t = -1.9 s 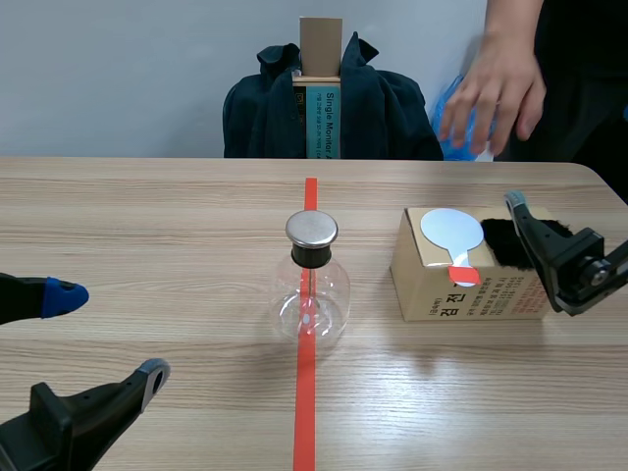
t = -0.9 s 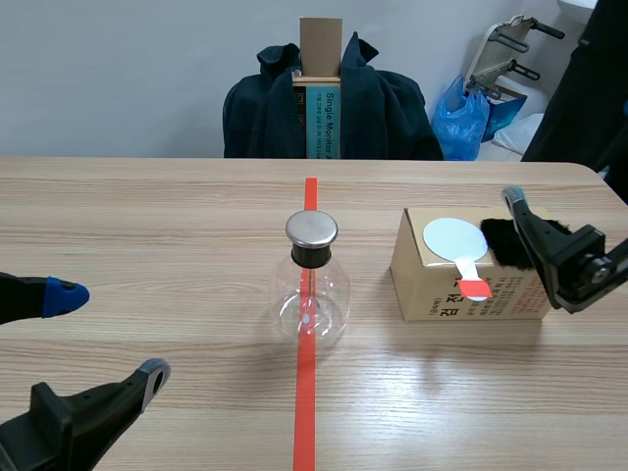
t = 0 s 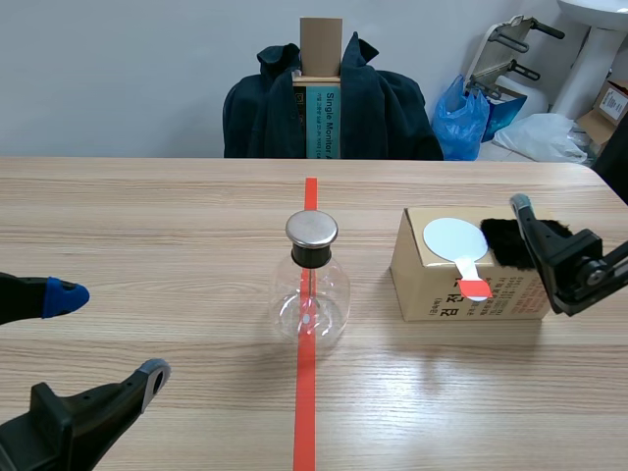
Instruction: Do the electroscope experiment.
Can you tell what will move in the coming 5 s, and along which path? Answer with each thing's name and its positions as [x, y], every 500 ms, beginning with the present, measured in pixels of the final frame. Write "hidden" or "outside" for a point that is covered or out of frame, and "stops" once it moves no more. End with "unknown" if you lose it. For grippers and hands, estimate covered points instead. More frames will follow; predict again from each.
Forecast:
white round paddle with red-taped handle: [459, 252] [459, 252] [459, 252] [459, 252] [459, 252] [459, 252] [459, 252] [459, 252] [460, 237] [577, 27] hidden
robot's left gripper: [127, 328] [127, 328] [127, 328] [127, 328] [127, 328] [127, 328] [127, 328] [127, 327] [127, 326] [126, 334] [108, 290]
robot's right gripper: [577, 162] [542, 177] [537, 336] [508, 314] [482, 281] [476, 283] [465, 286] [466, 286] [467, 269] [599, 70] outside

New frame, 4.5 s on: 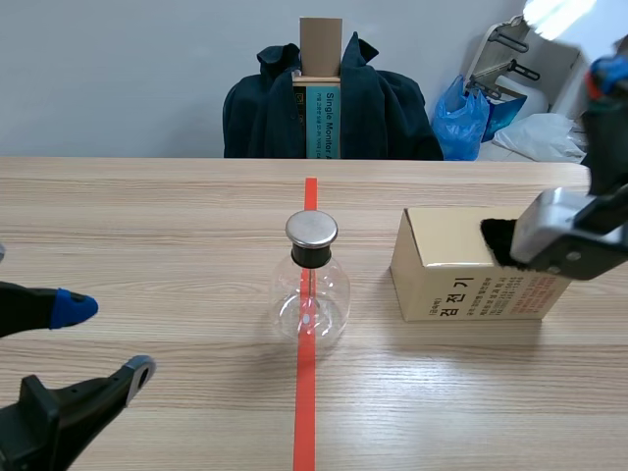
white round paddle with red-taped handle: [577, 27] hidden hidden hidden hidden [455, 33] [420, 99] [385, 166] [340, 218] [323, 232] [350, 222]
robot's left gripper: [126, 334] [108, 290] [177, 302] [238, 313] [246, 311] stops
robot's right gripper: [599, 70] outside outside outside outside [415, 131] [397, 229] [401, 235] [361, 251] [346, 267] [362, 257]

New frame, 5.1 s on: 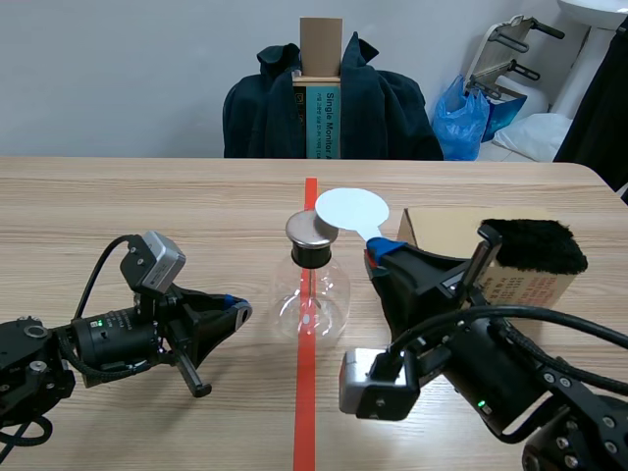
white round paddle with red-taped handle: [357, 219] [394, 210] [358, 219] [331, 230] [366, 219] [410, 203] hidden hidden hidden hidden [616, 228]
robot's left gripper: [246, 310] [246, 309] [246, 305] [246, 305] [246, 305] [246, 305] [246, 305] [183, 345] [146, 396] [144, 353] [142, 349]
robot's right gripper: [371, 252] [412, 235] [373, 251] [346, 268] [354, 262] [418, 234] outside outside outside outside outside

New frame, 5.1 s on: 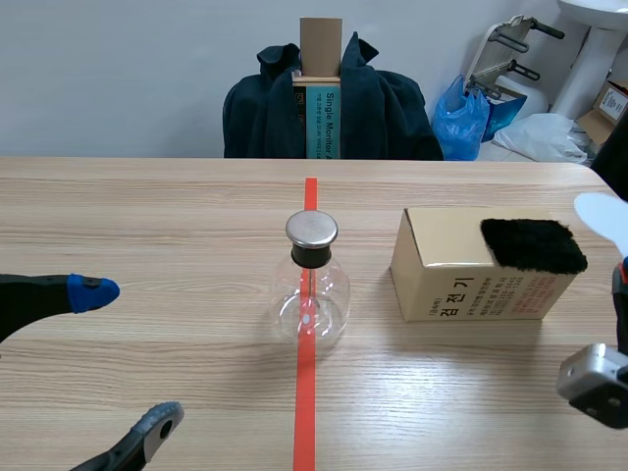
white round paddle with red-taped handle: [616, 228] [567, 252] [555, 263] [548, 246] [536, 247] [524, 248] [515, 248] [521, 248] [534, 249] hidden hidden
robot's right gripper: outside [581, 275] [563, 294] [560, 269] [543, 271] [549, 268] [525, 277] [555, 272] [526, 282] [526, 285] [601, 178]

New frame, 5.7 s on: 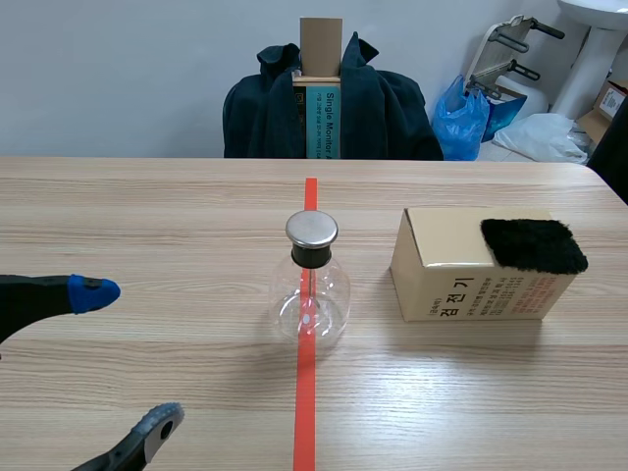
white round paddle with red-taped handle: hidden hidden hidden hidden hidden hidden [372, 57] [373, 136] [364, 202] [337, 216] [329, 217]
robot's left gripper: [143, 351] [143, 351] [143, 351] [147, 361] [217, 301] [264, 315] stops
robot's right gripper: outside outside outside outside outside outside outside [379, 169] [385, 237] [353, 249] [338, 259]

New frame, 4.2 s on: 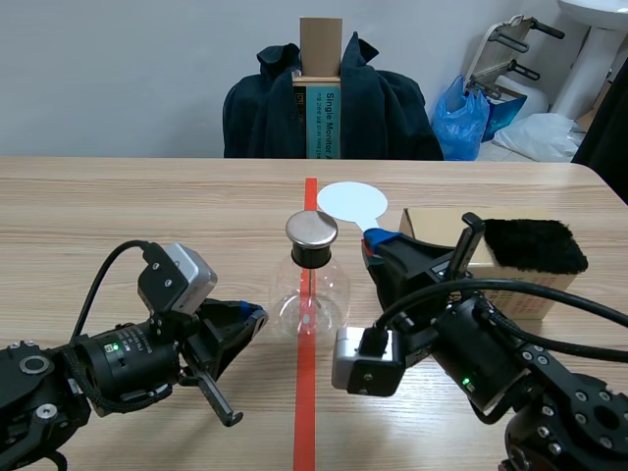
white round paddle with red-taped handle: [356, 212] [323, 219] [335, 214] [347, 209] [391, 194] [362, 205] [316, 224] [320, 222] [371, 202] [371, 202] [341, 213]
robot's right gripper: [372, 242] [343, 255] [338, 259] [361, 245] [405, 223] [378, 237] [341, 259] [343, 258] [388, 233] [408, 227] [354, 250]

